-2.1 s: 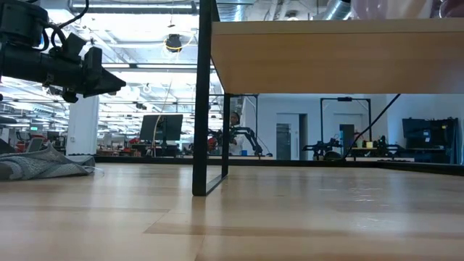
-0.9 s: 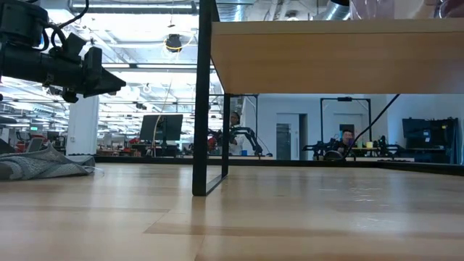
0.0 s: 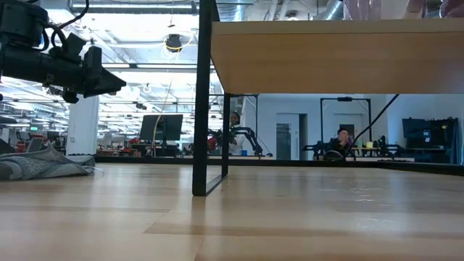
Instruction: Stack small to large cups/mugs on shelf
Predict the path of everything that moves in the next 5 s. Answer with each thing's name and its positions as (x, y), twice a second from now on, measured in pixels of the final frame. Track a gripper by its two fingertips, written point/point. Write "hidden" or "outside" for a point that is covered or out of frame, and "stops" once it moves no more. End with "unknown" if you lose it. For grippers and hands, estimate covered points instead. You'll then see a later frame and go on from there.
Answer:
robot's right gripper: outside/(358, 4) outside/(357, 5) outside/(361, 6) outside outside outside outside outside outside outside outside

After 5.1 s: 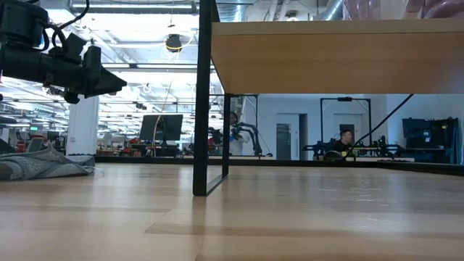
robot's left gripper: (122, 89)/(126, 85) (122, 88)/(126, 85) (122, 88)/(126, 85) (122, 88)/(126, 85) (122, 88)/(125, 85) (121, 87)/(125, 82) (122, 68)/(125, 62) (121, 36)/(122, 31) outside outside outside
robot's right gripper: outside outside outside outside outside outside outside/(334, 1) (359, 4)/(359, 13) (358, 16)/(359, 25) (357, 20)/(358, 27) (357, 21)/(359, 27)

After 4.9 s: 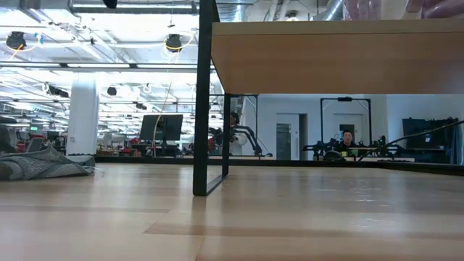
robot's left gripper: outside outside (103, 5)/outside (69, 10)/outside (52, 11)/outside outside outside outside outside outside (5, 57)/(5, 57)
robot's right gripper: (357, 22)/(359, 28) (357, 22)/(359, 28) (362, 33)/(364, 39) (364, 37)/(366, 42) stops

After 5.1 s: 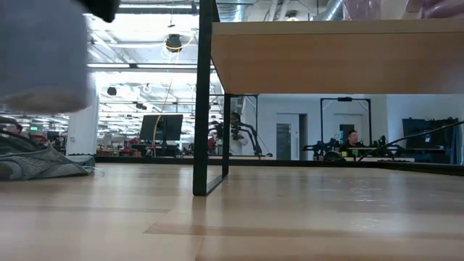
translucent gray cup: (42, 52) (118, 35) (194, 18) (251, 7) (274, 7) (270, 7) (265, 7) (258, 7) (267, 7) (278, 7) (280, 7)
robot's left gripper: (40, 49)/(40, 49) (164, 9)/(164, 9) (204, 5)/(204, 5) (231, 2)/(231, 2) outside (245, 13)/(245, 13) (238, 16)/(238, 16) (233, 17)/(233, 17) (235, 17)/(239, 10) (256, 3)/outside (252, 4)/(254, 0)
robot's right gripper: (364, 37)/(367, 44) (367, 41)/(369, 48) (367, 42)/(370, 48) (373, 48)/(375, 55) (372, 48)/(375, 54) (373, 48)/(375, 55) stops

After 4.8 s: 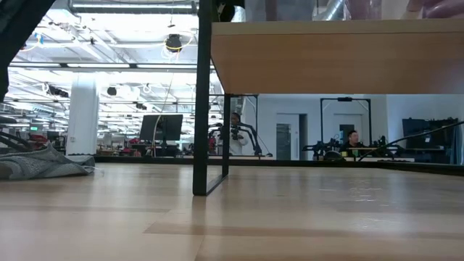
translucent gray cup: (279, 7) (282, 7) (283, 7) (283, 7) (283, 7) (283, 7) (289, 7) (293, 7) (294, 7) (300, 7) (305, 7)
robot's left gripper: (250, 5)/(253, 0) outside outside (237, 9)/outside outside outside outside outside outside outside outside

